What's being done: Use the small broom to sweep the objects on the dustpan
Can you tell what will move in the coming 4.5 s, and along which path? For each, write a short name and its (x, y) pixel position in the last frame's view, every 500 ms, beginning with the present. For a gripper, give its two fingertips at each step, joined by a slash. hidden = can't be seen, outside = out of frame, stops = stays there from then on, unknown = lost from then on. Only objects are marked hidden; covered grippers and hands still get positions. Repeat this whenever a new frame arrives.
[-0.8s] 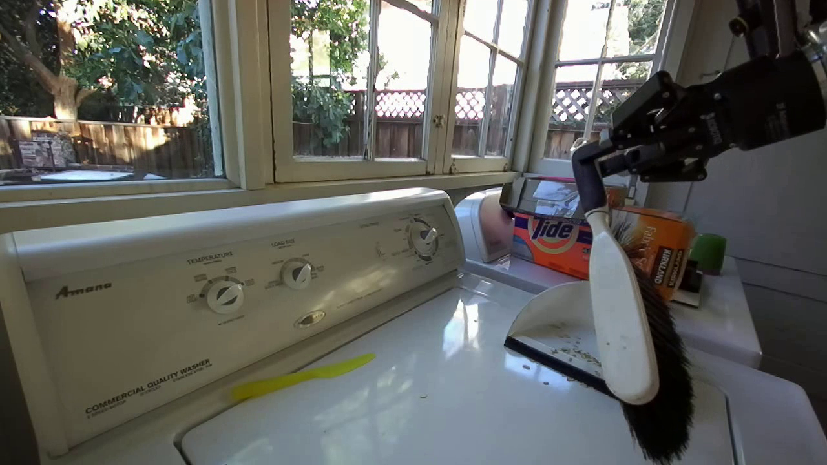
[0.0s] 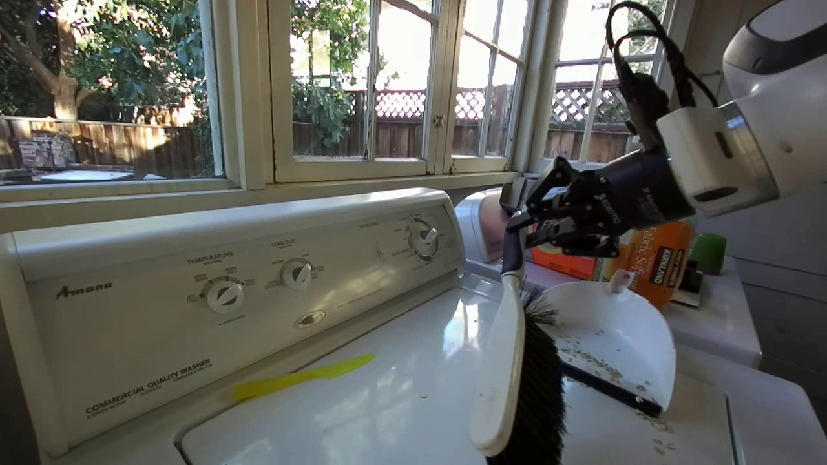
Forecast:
white hand broom with black bristles: (521, 368) (491, 388) (461, 408) (466, 433) (472, 444) stops
gripper: (508, 228)/(520, 242) (492, 265)/(504, 280) (490, 298)/(503, 315) (501, 344)/(516, 361) (497, 358)/(518, 379) (483, 323)/(534, 371) (483, 283)/(536, 336) (493, 261)/(547, 315) (499, 226)/(546, 280) (506, 224)/(548, 274)

